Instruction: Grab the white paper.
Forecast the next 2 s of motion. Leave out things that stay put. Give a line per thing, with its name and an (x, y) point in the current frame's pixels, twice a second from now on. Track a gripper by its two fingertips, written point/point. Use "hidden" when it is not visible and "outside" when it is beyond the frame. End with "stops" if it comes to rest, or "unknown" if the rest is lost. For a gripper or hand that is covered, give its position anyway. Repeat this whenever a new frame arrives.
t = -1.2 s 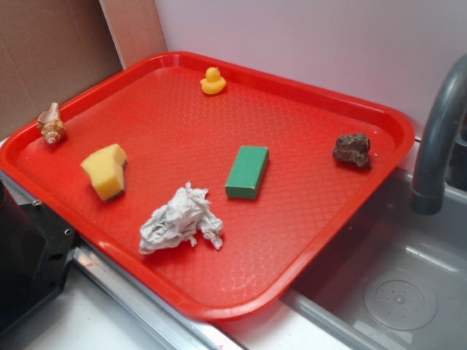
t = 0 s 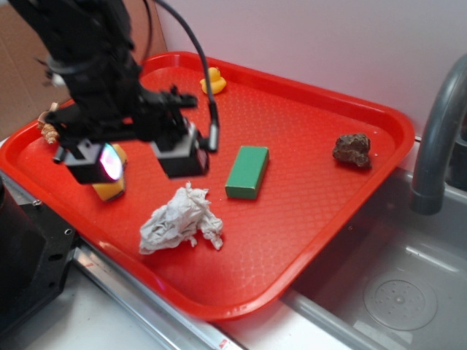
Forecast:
crumpled white paper: (180, 221) (163, 208) (146, 196) (111, 121) (66, 4)
black robot gripper: (101, 179)/(187, 175) (111, 180)/(176, 185) (121, 181)/(166, 194) outside outside

